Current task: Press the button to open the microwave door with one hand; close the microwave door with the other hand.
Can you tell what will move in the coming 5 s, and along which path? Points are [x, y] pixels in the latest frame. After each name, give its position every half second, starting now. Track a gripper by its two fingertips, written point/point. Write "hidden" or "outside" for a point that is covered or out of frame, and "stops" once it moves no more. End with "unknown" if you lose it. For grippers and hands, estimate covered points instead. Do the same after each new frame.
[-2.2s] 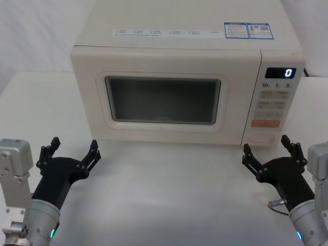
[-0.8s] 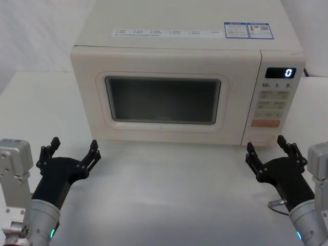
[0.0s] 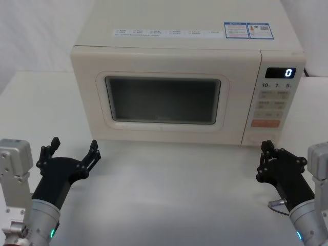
right gripper: [264, 142]/[269, 141] [264, 142]/[269, 141] [264, 142]/[269, 141] [263, 143]/[267, 142] [260, 143]/[265, 142] [258, 143]/[262, 142] [254, 143]/[258, 142] [251, 142]/[255, 142] [255, 139]/[259, 139] [258, 136]/[263, 136] [259, 135]/[263, 134]

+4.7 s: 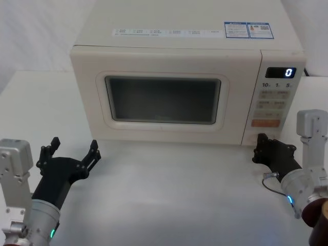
cream microwave door: [166, 97] [165, 97] [165, 97] [164, 97] [161, 104] [143, 136] [117, 151] [109, 156] stops
right gripper: [260, 135]/[264, 134] [259, 134]/[263, 134] [258, 134]/[262, 134] [257, 134]/[262, 134] [255, 133]/[260, 133] [255, 134]/[259, 134] [259, 136]/[264, 136] [262, 139]/[267, 138] [278, 137]/[283, 137] [304, 127]/[309, 126] [311, 121]/[315, 120]

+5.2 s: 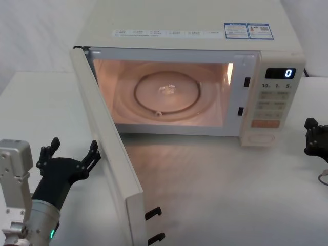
left gripper: [56, 139]/[94, 141] [56, 139]/[94, 141] [56, 139]/[94, 141] [56, 139]/[94, 141] [56, 139]/[94, 141] [56, 139]/[94, 141] [60, 139]/[91, 141] [64, 138]/[87, 140] [67, 140]/[83, 141] [70, 141]/[79, 141] [72, 142]/[76, 142]
right gripper: [308, 120]/[313, 119] [304, 119]/[313, 118] [296, 120]/[319, 115] [294, 121]/[322, 115] [293, 121]/[324, 115] stops

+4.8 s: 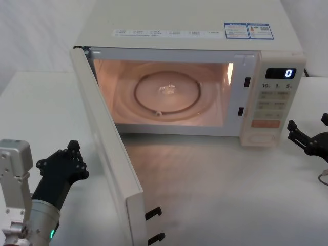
cream microwave door: [110, 155] [110, 155] [110, 155] [110, 155] [110, 155] [110, 155] [110, 155] [118, 153] [137, 143] [149, 135] [157, 124]
left gripper: [72, 142]/[76, 142] [72, 142]/[76, 142] [72, 142]/[76, 142] [71, 140]/[75, 140] [55, 135]/[59, 136] [46, 125]/[51, 127] [81, 125]/[85, 129] [110, 137]/[113, 142] [153, 131]/[156, 135] [190, 135]/[193, 139] [203, 114]/[206, 118]

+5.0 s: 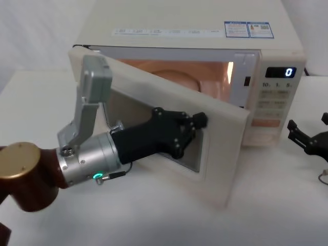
cream microwave door: [157, 124] [162, 115] [165, 109] [166, 104] [166, 100] [164, 96] stops
left gripper: [203, 114]/[206, 118] [203, 99]/[206, 102] [212, 92]/[215, 95] [223, 83]/[227, 86] [231, 76]/[234, 79] [226, 67]/[229, 69] [228, 62]/[232, 64] [223, 73]/[226, 76] [186, 94]/[189, 96] [141, 98]/[145, 100] [78, 111]/[83, 113]

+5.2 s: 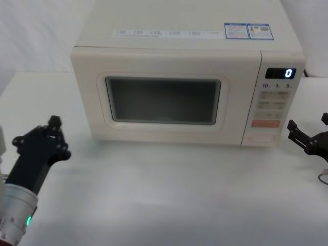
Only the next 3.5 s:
left gripper: [53, 117]/[58, 118] [42, 128]/[47, 129] [44, 134]/[48, 134] [44, 135]/[53, 135] [45, 136]/[58, 136] [44, 137]/[63, 137] [37, 136]/[71, 136] [34, 137]/[73, 137]

